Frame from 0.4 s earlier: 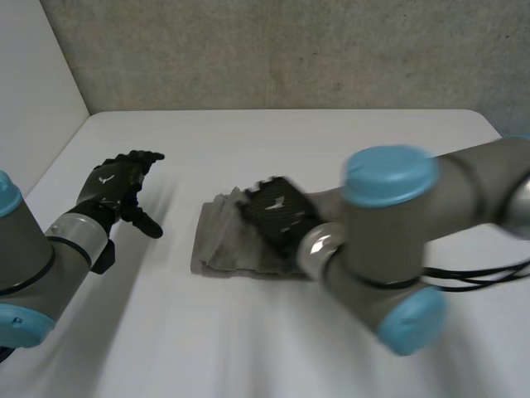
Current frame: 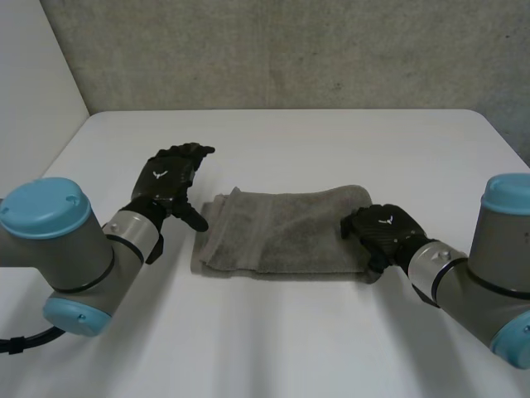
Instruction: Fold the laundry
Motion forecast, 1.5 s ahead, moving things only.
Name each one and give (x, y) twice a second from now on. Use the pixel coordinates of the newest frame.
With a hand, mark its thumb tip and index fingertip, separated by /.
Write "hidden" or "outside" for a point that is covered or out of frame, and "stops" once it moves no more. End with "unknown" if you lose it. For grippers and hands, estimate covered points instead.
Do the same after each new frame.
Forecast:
gray towel: (283, 233) (294, 233) (277, 236) (272, 238)
left robot hand: (205, 228)/(213, 150) (202, 238)/(210, 158) (185, 192)/(185, 107) (214, 220)/(218, 140)
right robot hand: (368, 277)/(344, 233) (376, 257)/(370, 236) (258, 267)/(247, 252) (269, 257)/(252, 212)

